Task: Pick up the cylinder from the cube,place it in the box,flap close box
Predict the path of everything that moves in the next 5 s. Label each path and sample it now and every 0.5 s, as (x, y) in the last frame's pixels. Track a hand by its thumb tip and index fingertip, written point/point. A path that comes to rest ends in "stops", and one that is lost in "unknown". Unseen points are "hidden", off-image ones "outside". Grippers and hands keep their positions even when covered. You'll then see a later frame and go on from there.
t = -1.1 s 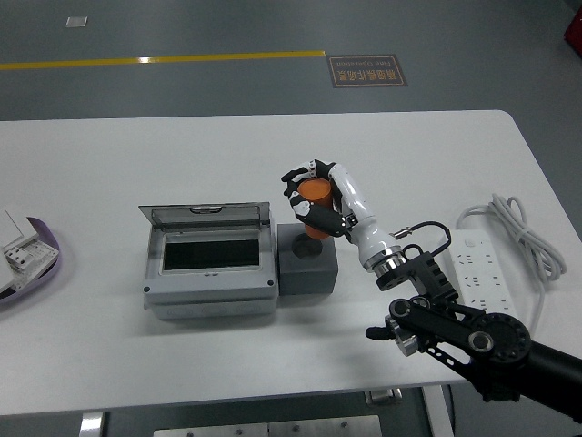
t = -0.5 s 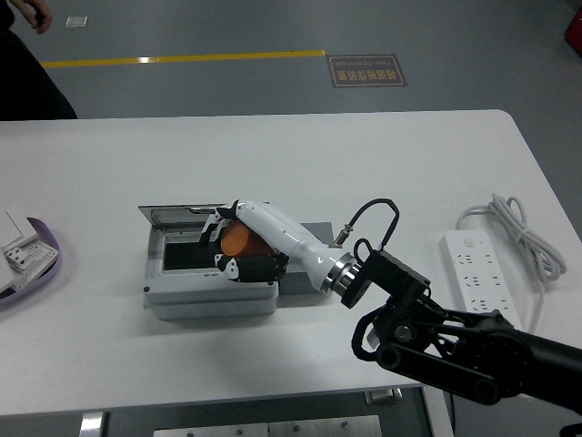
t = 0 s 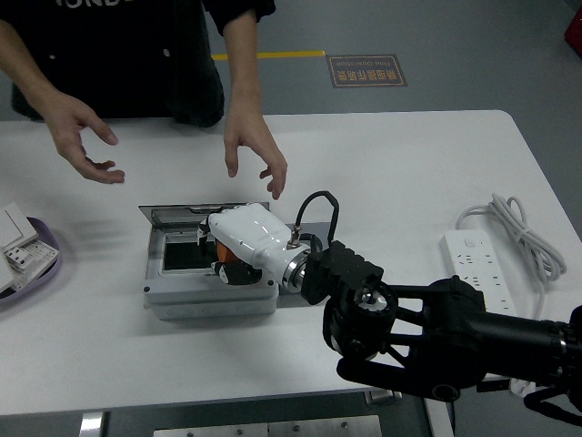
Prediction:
orange cylinder: (238, 247) (234, 238) (219, 242) (227, 246) (216, 253) stops
tinted transparent box lid: (206, 215) (208, 202) (208, 202) (208, 202) (208, 202) (208, 205) (207, 212) (209, 244) (212, 255) stops
white and black robot hand: (213, 265)/(200, 249) (206, 252)/(195, 239) (190, 259)/(177, 248) (200, 264)/(181, 233) (180, 283)/(174, 224) (189, 209)/(209, 147) (201, 230)/(206, 176) (204, 261)/(201, 216) (265, 207)/(267, 170) (333, 166)/(339, 135) (382, 164)/(389, 140)
human hand on the left: (115, 142)/(123, 180) (178, 184)/(153, 229) (185, 182)/(150, 229) (185, 182)/(150, 230) (187, 182)/(150, 231) (188, 183)/(149, 233) (189, 183)/(149, 235) (162, 164)/(135, 210) outside outside outside
human hand on the right: (232, 175)/(276, 198) (244, 182)/(277, 218) (244, 180)/(274, 225) (242, 180)/(273, 225) (241, 180)/(274, 225) (243, 179)/(274, 226) (244, 178)/(275, 213) (248, 175)/(272, 196) outside outside outside

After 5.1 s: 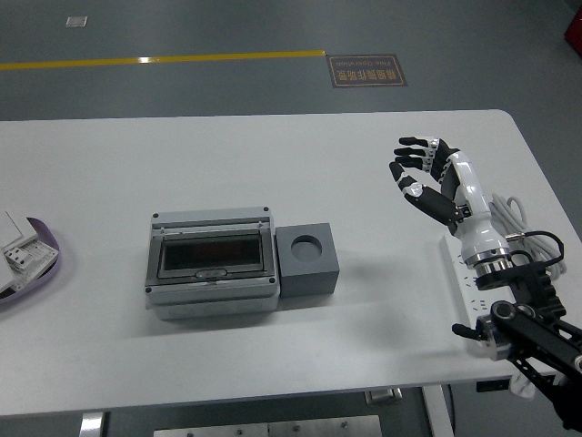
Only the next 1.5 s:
white and black robot hand: (392, 164)/(399, 141) (415, 147)/(423, 126) (409, 149)/(419, 126) (405, 149)/(415, 125)

